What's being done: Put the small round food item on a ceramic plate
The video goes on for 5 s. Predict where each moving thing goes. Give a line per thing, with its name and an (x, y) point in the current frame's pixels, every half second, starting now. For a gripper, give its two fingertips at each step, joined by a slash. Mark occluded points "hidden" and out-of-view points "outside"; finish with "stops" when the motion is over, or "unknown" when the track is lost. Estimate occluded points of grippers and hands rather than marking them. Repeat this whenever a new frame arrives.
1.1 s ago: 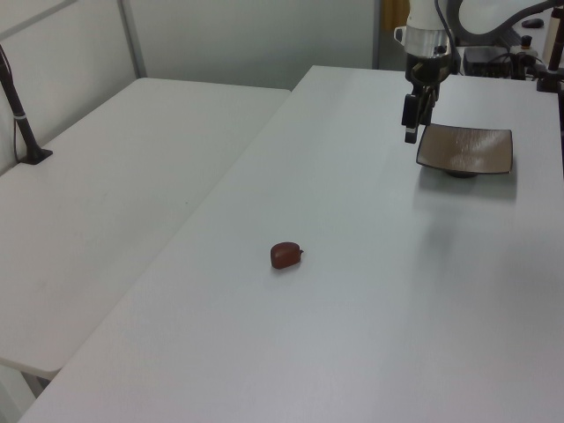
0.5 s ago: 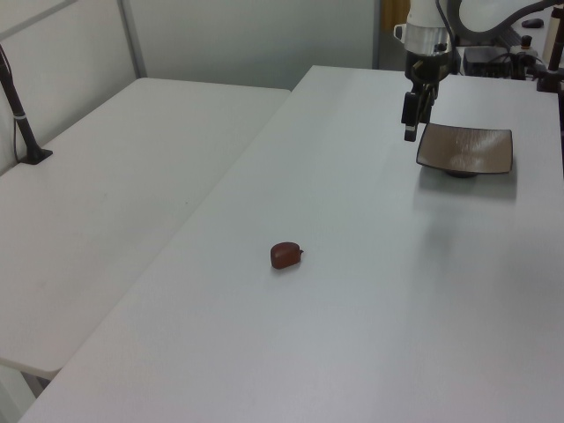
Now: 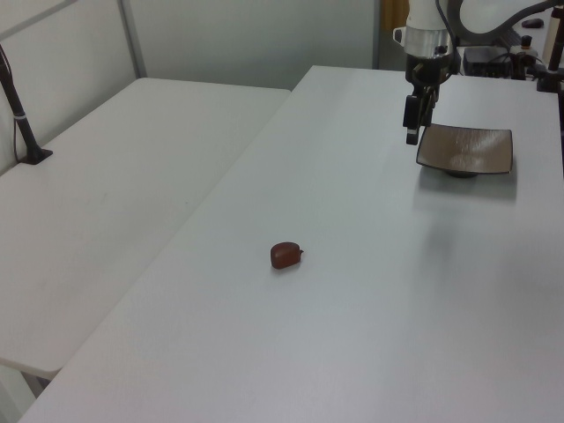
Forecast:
small reddish-brown fruit: (285, 255) (285, 255) (285, 255) (285, 255) (285, 255) (285, 255) (285, 255) (286, 250) (317, 223) (365, 184) (414, 141)
gripper: (425, 128)/(413, 144) (410, 136)/(394, 150) (356, 158)/(332, 168) (318, 185)/(300, 203) (292, 227)/(283, 252) (282, 232)/(274, 259) (282, 244)/(277, 270) (278, 253)/(276, 261) (302, 235)/(300, 242) (354, 192)/(353, 198) (412, 147)/(413, 154)

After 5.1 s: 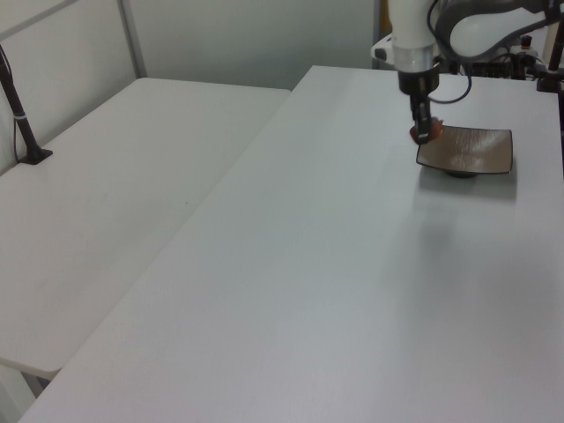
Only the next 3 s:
small reddish-brown fruit: (426, 130) (456, 130) (462, 147) (448, 152) stops
gripper: (422, 136)/(423, 143) (452, 126)/(456, 134) (449, 117)/(459, 135) (441, 115)/(439, 129) (436, 118)/(429, 134) (429, 124)/(421, 140) (428, 127)/(421, 144)

